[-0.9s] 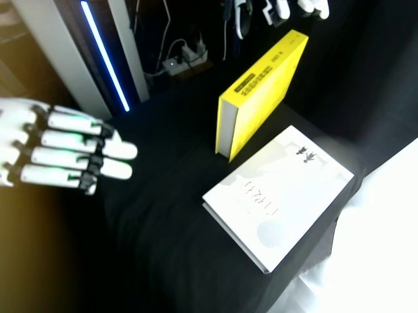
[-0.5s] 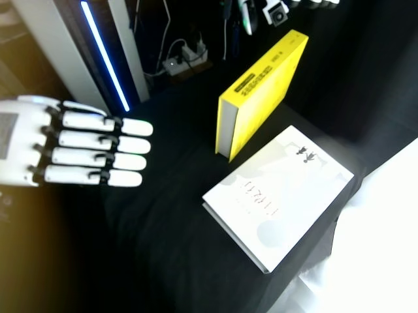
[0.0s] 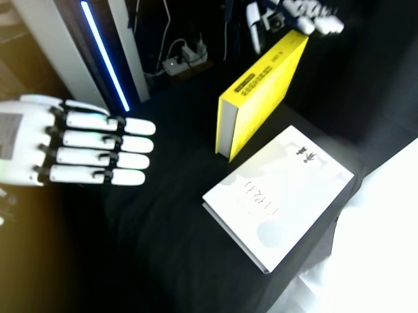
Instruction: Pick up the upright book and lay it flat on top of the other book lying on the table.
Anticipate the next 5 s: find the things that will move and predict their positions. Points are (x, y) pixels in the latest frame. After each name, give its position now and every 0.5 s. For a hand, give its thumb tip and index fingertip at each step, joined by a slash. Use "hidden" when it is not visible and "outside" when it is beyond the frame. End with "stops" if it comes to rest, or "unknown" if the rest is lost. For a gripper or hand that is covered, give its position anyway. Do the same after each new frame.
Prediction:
yellow book: (257, 95) (257, 95) (253, 86) (246, 69) (248, 73) (257, 93) (252, 90) (249, 84) (252, 82) (237, 101) (227, 108)
left robot hand: (108, 114)/(155, 128) (109, 115)/(156, 127) (110, 117)/(157, 127) (114, 117)/(159, 128) (137, 101)/(181, 105) (175, 75)/(216, 65) (178, 62)/(218, 45) (173, 49)/(215, 27) (162, 37)/(207, 14) (189, 49)/(231, 22) (208, 73)/(251, 63)
right robot hand: (258, 53)/(311, 31) (257, 59)/(308, 57) (250, 40)/(278, 53) (252, 25)/(279, 33) (253, 26)/(283, 36) (253, 39)/(288, 53) (256, 40)/(288, 58) (258, 36)/(290, 57) (260, 30)/(293, 50) (251, 43)/(278, 65) (238, 44)/(263, 63)

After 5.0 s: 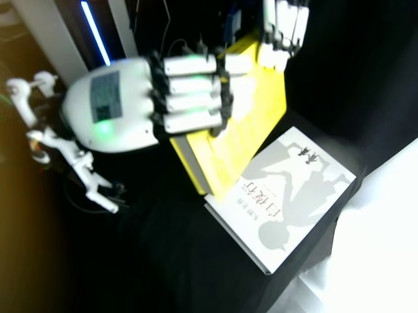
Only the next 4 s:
yellow book: (227, 108) (228, 100) (245, 108) (272, 114) (283, 136) (283, 170) (280, 179) (280, 177) (286, 182)
left robot hand: (208, 73)/(251, 63) (206, 88)/(231, 88) (212, 98)/(235, 98) (229, 100)/(255, 96) (248, 120)/(276, 118) (269, 152)/(298, 156) (269, 162)/(295, 167) (262, 160)/(288, 165) (237, 143)/(286, 158)
right robot hand: (238, 44)/(263, 63) (229, 31)/(252, 45) outside outside outside outside outside outside outside

